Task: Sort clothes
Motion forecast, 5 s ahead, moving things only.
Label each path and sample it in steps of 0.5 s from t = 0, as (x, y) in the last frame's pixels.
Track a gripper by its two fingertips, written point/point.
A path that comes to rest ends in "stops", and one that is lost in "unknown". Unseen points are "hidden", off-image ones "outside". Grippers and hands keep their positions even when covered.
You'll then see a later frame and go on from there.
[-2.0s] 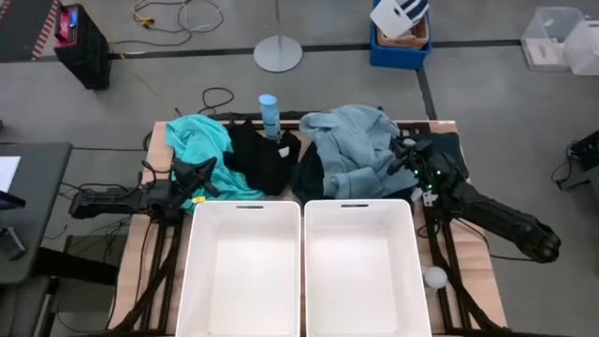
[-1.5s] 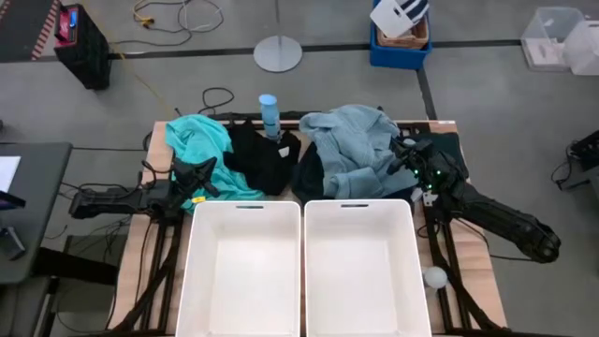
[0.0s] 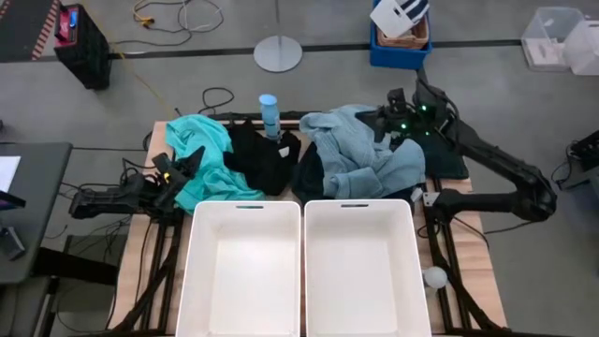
light blue jeans: (360, 153) (360, 153) (360, 153) (360, 153) (360, 153) (360, 153) (360, 153) (360, 153) (360, 152) (360, 148) (370, 143)
robot's right gripper: (354, 115)/(355, 114) (348, 120)/(350, 118) (355, 144)/(364, 135) (355, 154)/(364, 142) (359, 156)/(368, 145) (361, 162)/(372, 151) (362, 168)/(372, 157) (362, 169)/(368, 163) (357, 167)/(358, 165) (367, 145)/(368, 144) (392, 112)/(392, 110)

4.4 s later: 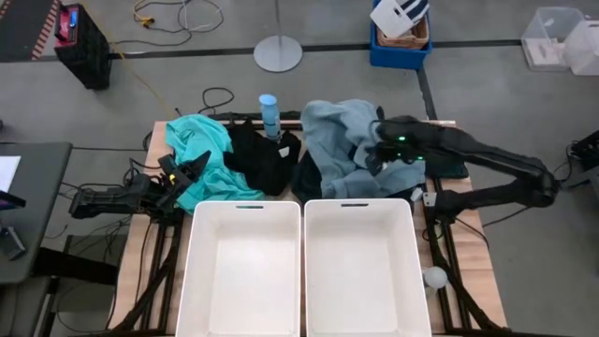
light blue jeans: (358, 150) (369, 143) (376, 141) (364, 134) (382, 118) (388, 172) (354, 229) (349, 230) (349, 238) stops
robot's left gripper: (211, 151)/(211, 151) (211, 151)/(211, 151) (210, 150)/(210, 150) (211, 150)/(211, 150) (212, 151)/(212, 151) (213, 153)/(213, 153) (215, 154)/(215, 154) (215, 154)/(215, 154) (216, 155)/(216, 155) (220, 160)/(220, 160) (220, 160)/(220, 160)
robot's right gripper: (364, 150)/(366, 149) (386, 118)/(387, 117) (397, 98)/(398, 96) (400, 72)/(400, 69) (452, 55)/(450, 51) (450, 179)/(446, 173) (383, 267)/(380, 263) (385, 280)/(385, 276) (373, 306)/(380, 288) (337, 256)/(346, 242) (321, 190)/(334, 182)

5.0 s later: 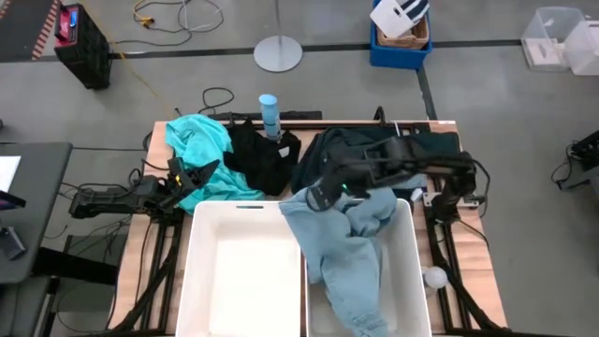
robot's right gripper: (321, 190)/(334, 182) (320, 190)/(335, 182) (315, 199)/(329, 191) (316, 192)/(316, 192) (321, 178)/(321, 178) (377, 232)/(377, 232) (395, 308)/(395, 308) (382, 320)/(382, 320) (373, 330)/(375, 323) (363, 308)/(370, 294) (351, 203)/(363, 196)

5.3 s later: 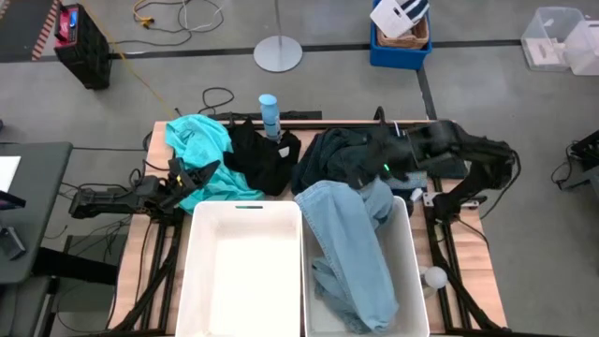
light blue jeans: (355, 239) (355, 239) (355, 239) (355, 239) (356, 238) (353, 243) (351, 250) (355, 256) stops
robot's right gripper: (351, 171)/(364, 166) (346, 168)/(359, 163) (360, 185)/(371, 178) (367, 194)/(373, 189) (359, 176)/(359, 176) (364, 176)/(364, 176) (388, 268)/(388, 268) (379, 311)/(379, 311) (374, 306)/(374, 305) (369, 299)/(370, 288) (355, 195)/(365, 187)

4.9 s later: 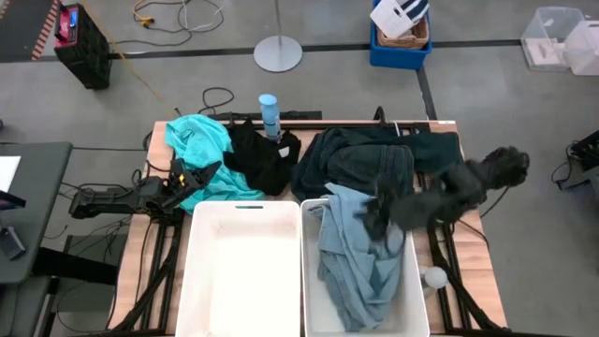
light blue jeans: (357, 257) (357, 257) (357, 257) (357, 258) (351, 253) (345, 259) (343, 264) stops
white plastic bin: (361, 270) (361, 270) (361, 270) (360, 271) (343, 264) (335, 266) stops
white plastic bin: (242, 272) (242, 272) (242, 272) (242, 272) (221, 272) (213, 272) stops
robot's right gripper: (353, 215)/(362, 205) (349, 185)/(361, 179) (342, 202)/(354, 195) (341, 203)/(346, 199) (348, 194)/(350, 192) (344, 204)/(346, 199) (342, 200)/(343, 197) (344, 227)/(344, 226) (366, 249)/(365, 241) (368, 267)/(366, 253) (366, 270)/(367, 256)

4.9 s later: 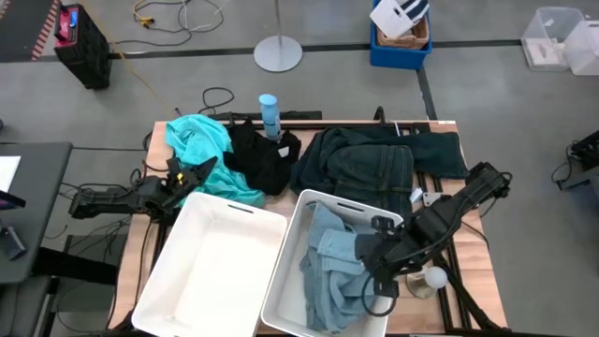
robot's left gripper: (218, 156)/(217, 156) (213, 151)/(211, 152) (219, 138)/(224, 142) (225, 136)/(234, 137) (208, 142)/(221, 142) (216, 151)/(228, 148) (240, 141)/(251, 138) (214, 117)/(227, 116) (218, 123)/(231, 122) (225, 114)/(237, 113) (228, 119)/(239, 121)
robot's right gripper: (367, 271)/(367, 257) (354, 268)/(354, 252) (348, 223)/(348, 207) (349, 202)/(350, 186) (347, 206)/(348, 189) (347, 206)/(348, 189) (348, 207)/(348, 190) (348, 209)/(349, 192) (350, 215)/(349, 197) (348, 210)/(348, 192) (346, 203)/(347, 186)

